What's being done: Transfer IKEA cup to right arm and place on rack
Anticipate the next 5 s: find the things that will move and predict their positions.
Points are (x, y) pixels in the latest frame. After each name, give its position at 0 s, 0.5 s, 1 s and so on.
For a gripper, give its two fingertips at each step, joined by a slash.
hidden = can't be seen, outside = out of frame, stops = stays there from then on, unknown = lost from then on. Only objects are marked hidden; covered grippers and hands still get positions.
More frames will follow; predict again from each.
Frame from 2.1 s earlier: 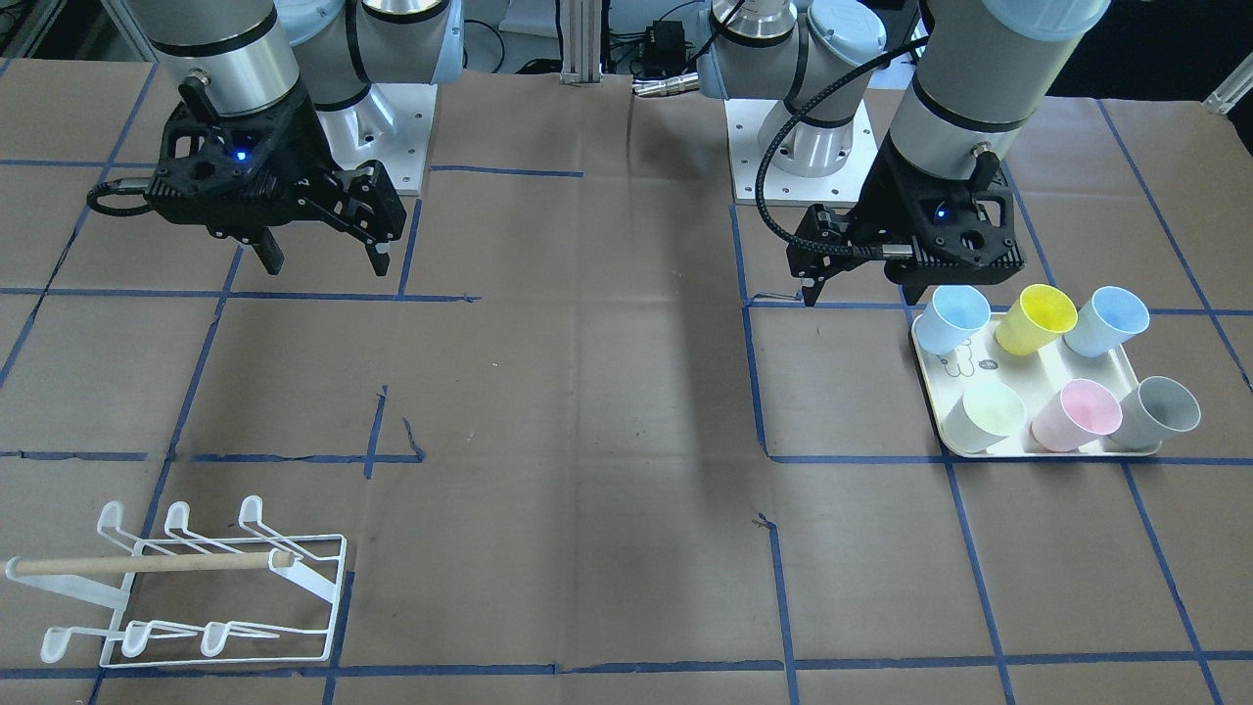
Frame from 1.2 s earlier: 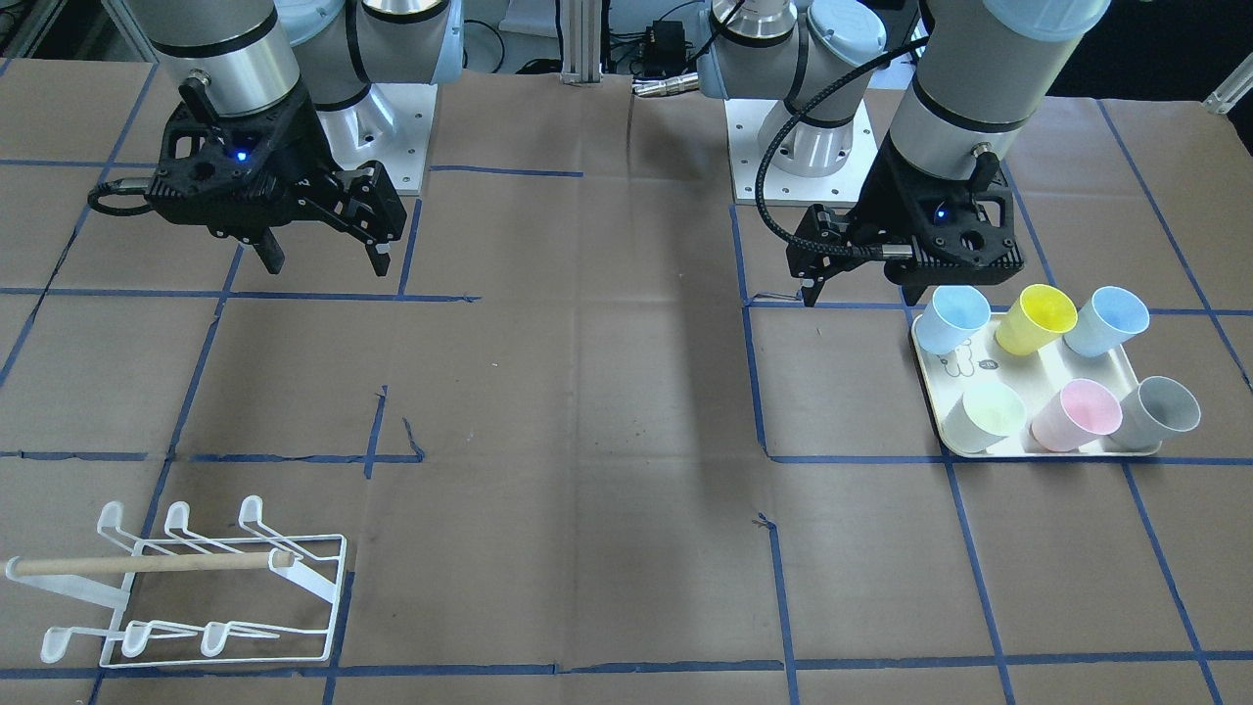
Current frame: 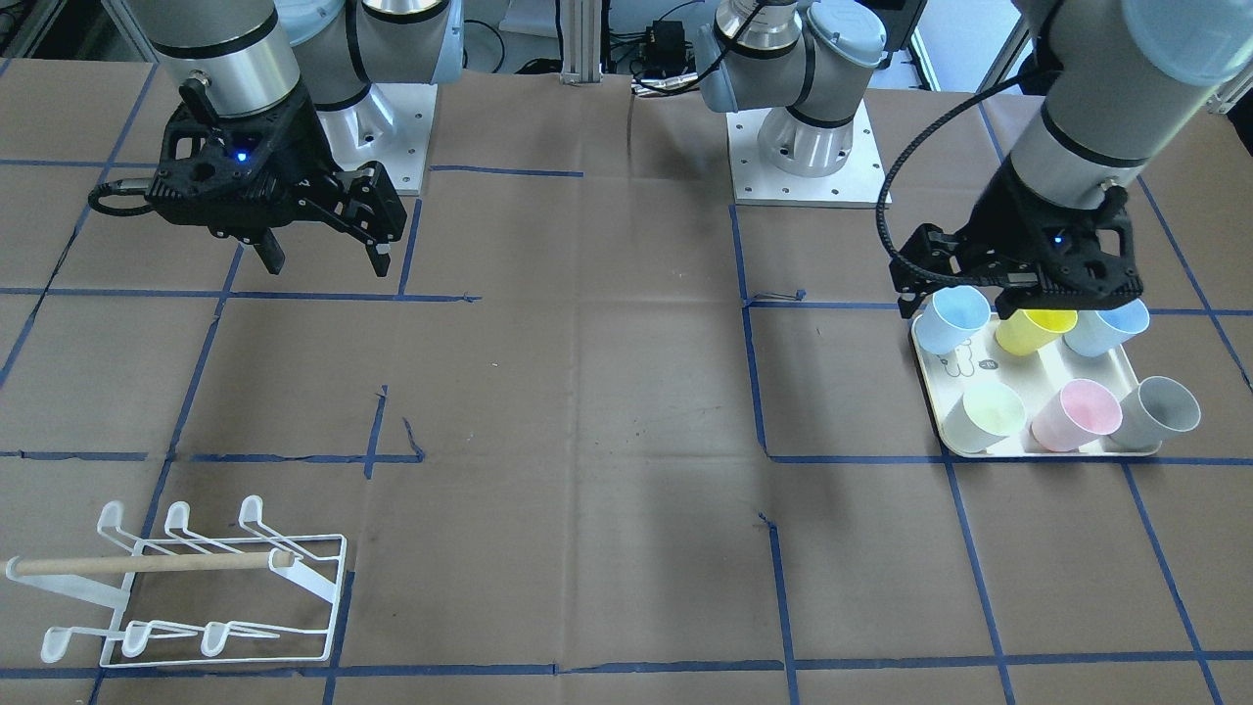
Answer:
white cup: (983, 415) (983, 415) (983, 415) (983, 415) (983, 415) (983, 415) (1023, 420) (1064, 425) (1070, 427) (940, 420) (811, 412)
robot's left gripper: (995, 311)/(907, 311) (1062, 321)/(979, 320) (1033, 375)/(957, 372) (1011, 394)/(943, 391) (1003, 399)/(937, 397) (990, 404)/(943, 403) (991, 413)/(987, 413) (1058, 395)/(1056, 395) (1053, 412)/(1051, 412) (920, 458)/(918, 456) (779, 443)/(777, 441)
robot's right gripper: (382, 269)/(286, 268) (381, 273)/(285, 272) (413, 311)/(319, 319) (445, 338)/(358, 351) (455, 370)/(378, 387) (462, 381)/(398, 407) (463, 343)/(441, 376) (466, 286)/(473, 329) (487, 247)/(499, 295) (490, 249)/(503, 296) (491, 272)/(506, 308)

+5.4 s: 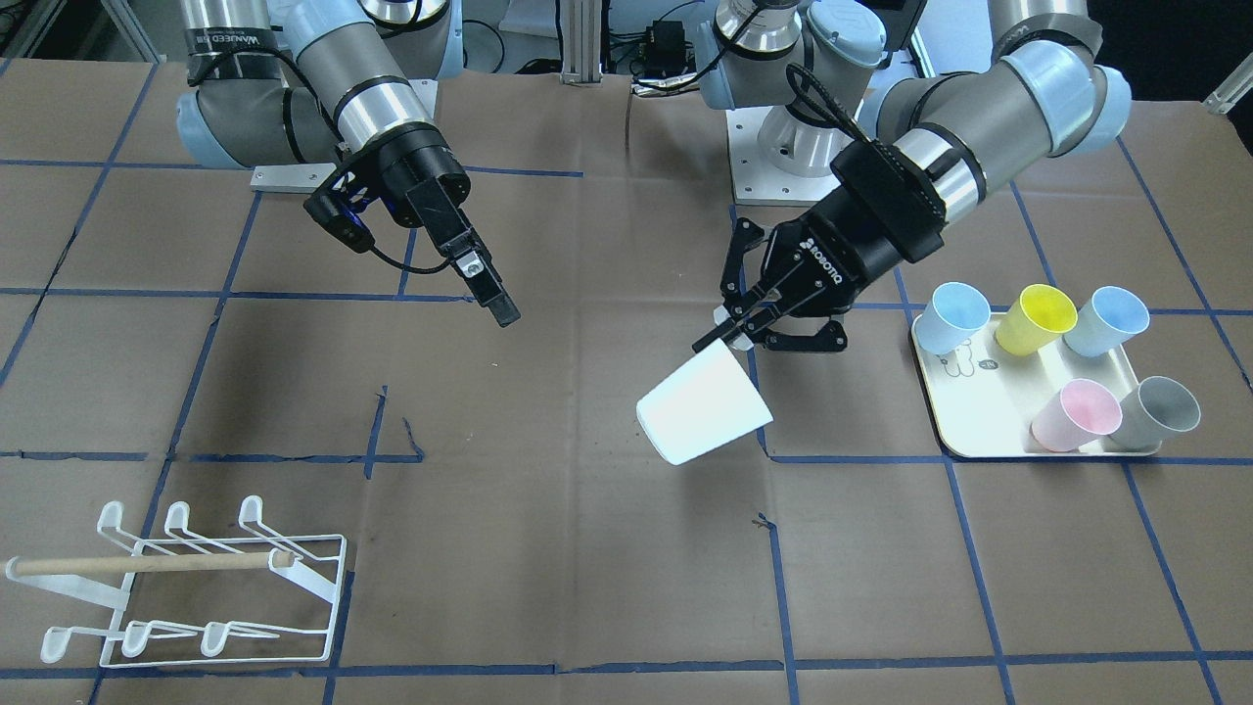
white cup: (703, 405) (633, 340) (624, 331) (614, 322) (605, 313) (605, 313) (605, 313) (606, 310) (608, 308) (592, 315) (529, 350)
robot's left gripper: (696, 359)/(694, 357) (628, 294)/(626, 292) (607, 272)/(605, 270) (605, 271)/(604, 269) (605, 271)/(604, 269) (605, 271)/(604, 269) (605, 271)/(604, 269) (607, 274)/(601, 265) (631, 301)/(594, 243) (695, 326)/(630, 250) (807, 361)/(729, 293)
robot's right gripper: (493, 300)/(511, 319) (501, 303)/(519, 322) (522, 310)/(536, 323) (541, 312)/(552, 320) (560, 318)/(568, 324) (591, 333)/(595, 336) (597, 335)/(600, 337) (603, 337)/(604, 339) (604, 334)/(605, 337) (602, 337)/(604, 341) (531, 377)/(541, 381)

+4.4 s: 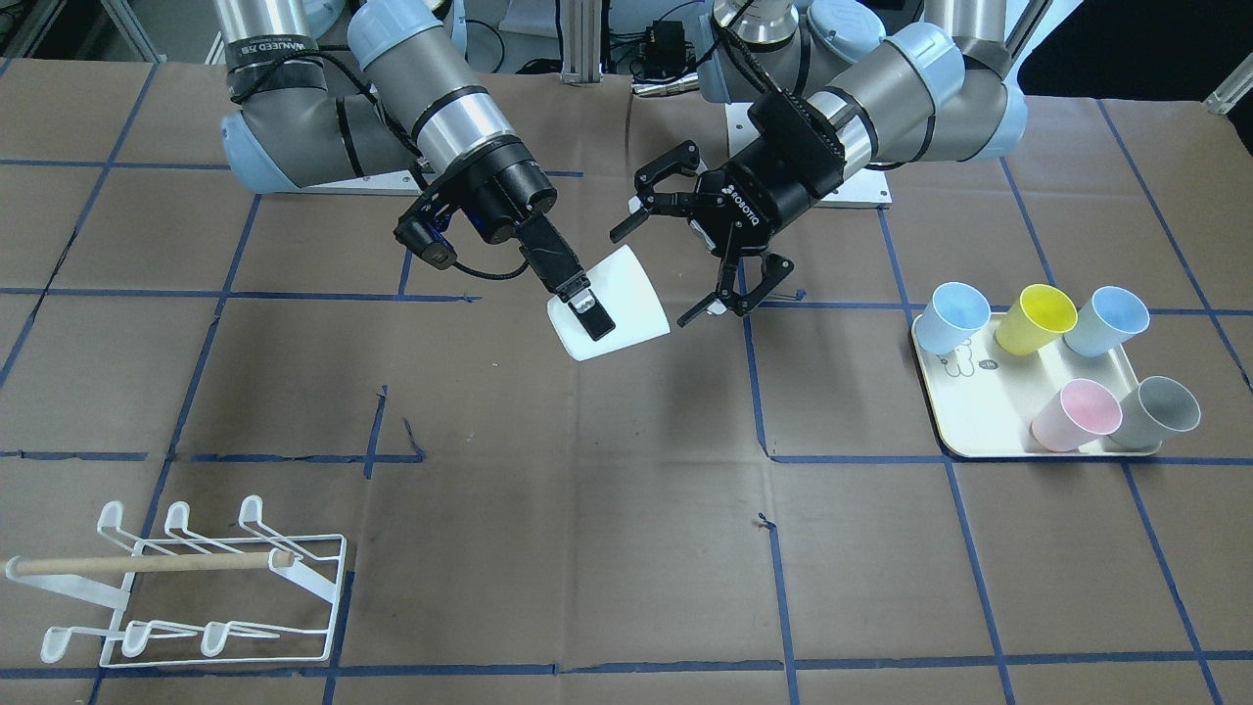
white cup: (609, 305) (546, 341) (452, 397) (326, 474) (211, 547) (200, 578) (190, 608) (182, 637) (202, 648) (223, 658) (231, 648)
robot's left gripper: (675, 320)/(614, 242) (779, 348)/(704, 276) (892, 412)/(804, 362) (922, 404)/(829, 389) (920, 295)/(828, 297) (924, 250)/(835, 252) (990, 218)/(908, 214) (1021, 203)/(947, 198) (1004, 256)/(936, 252) (979, 292)/(915, 287) (961, 301)/(900, 296)
robot's right gripper: (604, 334)/(606, 337) (561, 364)/(568, 366) (446, 411)/(447, 424) (327, 482)/(295, 499) (229, 566)/(157, 581) (177, 624)/(89, 635) (177, 650)/(94, 654) (212, 660)/(129, 666) (229, 665)/(149, 671) (236, 661)/(151, 667) (243, 648)/(133, 656)

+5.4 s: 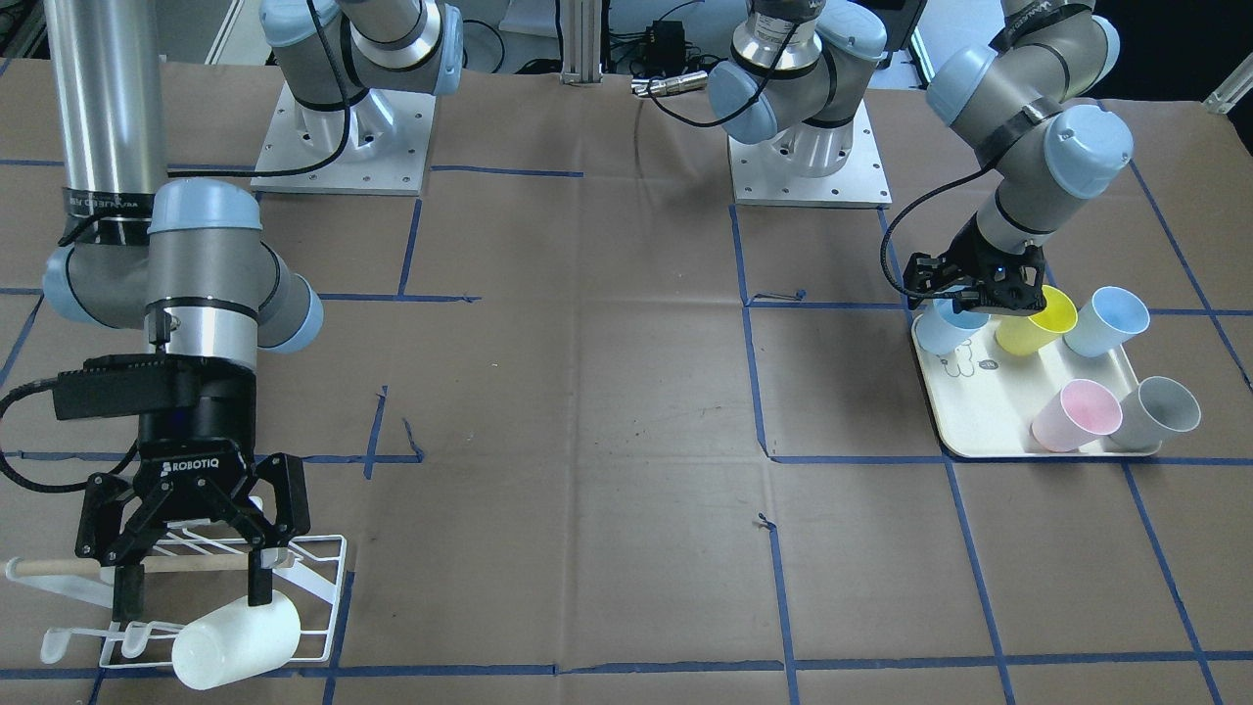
light blue cup: (952, 319) (1007, 324) (1063, 329) (1068, 340) (949, 366) (830, 391) (738, 392) (669, 375) (656, 357) (648, 354) (643, 354)
robot's left gripper: (959, 307)/(906, 303) (943, 311)/(940, 311) (1011, 311)/(1010, 311) (1084, 328)/(1082, 327) (985, 370)/(983, 369) (840, 347)/(838, 345) (700, 343)/(699, 340) (661, 332)/(660, 330) (648, 317)/(647, 315) (646, 313)/(645, 311) (633, 313)/(631, 311)
robot's right gripper: (255, 605)/(133, 621) (297, 490)/(182, 517) (388, 395)/(313, 439) (445, 342)/(423, 394) (443, 295)/(454, 340) (445, 285)/(455, 329) (443, 286)/(455, 330) (448, 310)/(462, 342) (471, 323)/(490, 341) (537, 331)/(547, 343) (574, 339)/(578, 348)

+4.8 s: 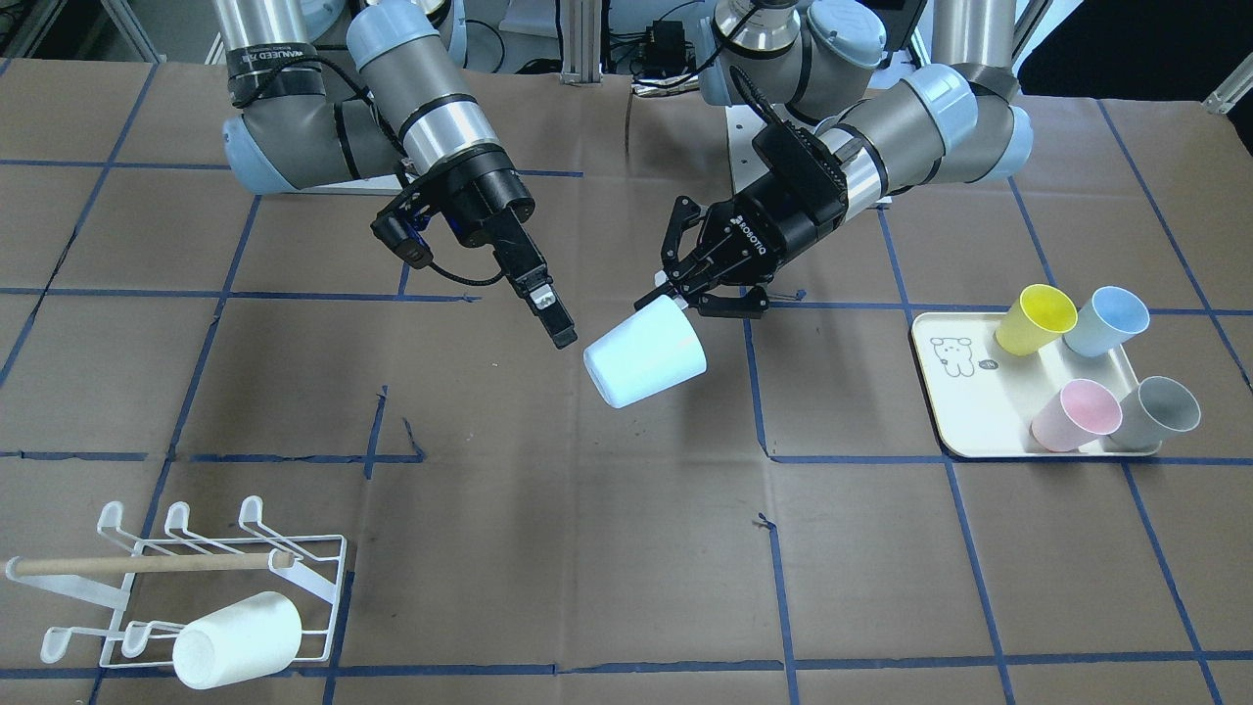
light blue cup: (644, 354) (641, 354) (638, 353) (637, 353) (636, 356) (611, 371) (585, 386) (518, 418) (381, 476) (247, 537) (113, 598)
robot's left gripper: (639, 315)/(637, 313) (629, 312)/(628, 310) (629, 312)/(628, 310) (629, 313)/(628, 311) (630, 312)/(628, 310) (638, 322)/(622, 299) (691, 341)/(630, 262) (840, 391)/(759, 324) (927, 454)/(841, 417) (923, 448)/(834, 439) (935, 341)/(843, 341)
robot's right gripper: (562, 332)/(568, 342) (598, 352)/(599, 360) (616, 363)/(613, 370) (626, 364)/(622, 370) (633, 369)/(628, 374) (634, 369)/(629, 373) (622, 377)/(618, 383) (512, 434)/(511, 442) (379, 488)/(364, 504) (193, 558)/(138, 574) (16, 635)/outside

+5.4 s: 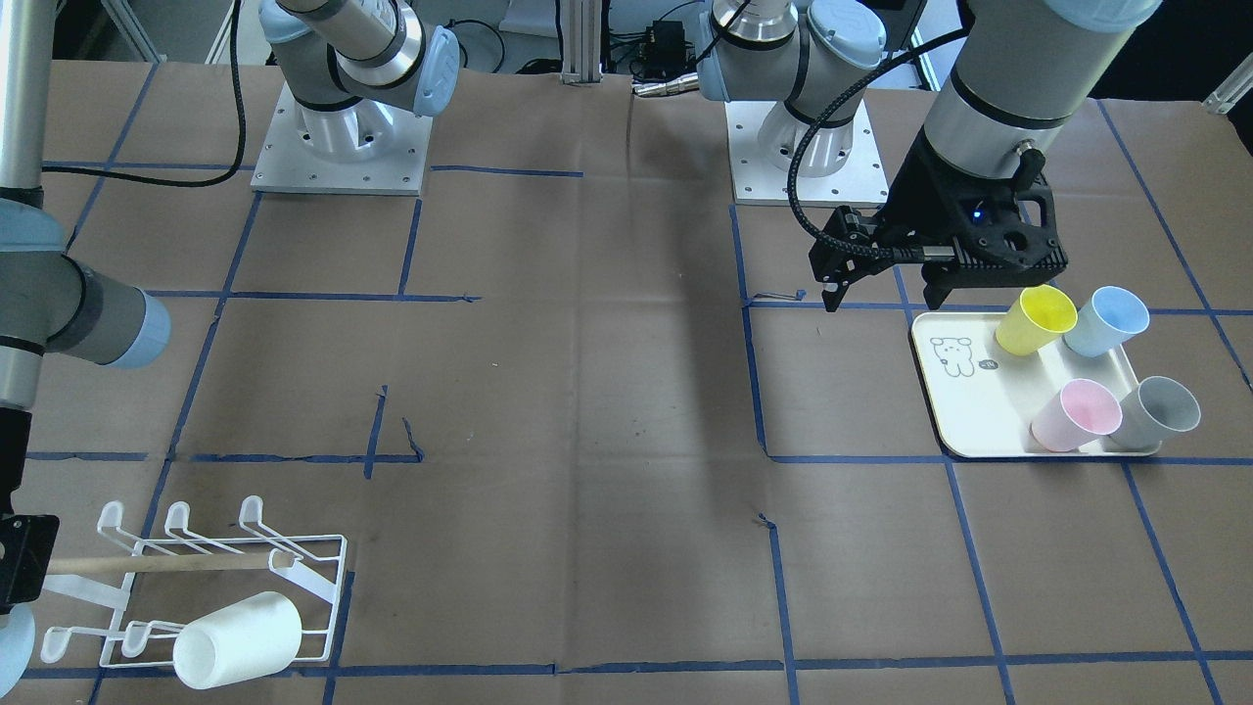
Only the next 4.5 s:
light blue cup: (2, 648) (16, 657) (38, 659) (68, 654) (88, 651) stops
robot's right gripper: outside outside (28, 678)/outside (55, 666)/outside (55, 660)/outside (5, 663)/outside (60, 595)/outside (204, 468)/(107, 464) (284, 365)/(181, 360) (307, 279)/(202, 271)

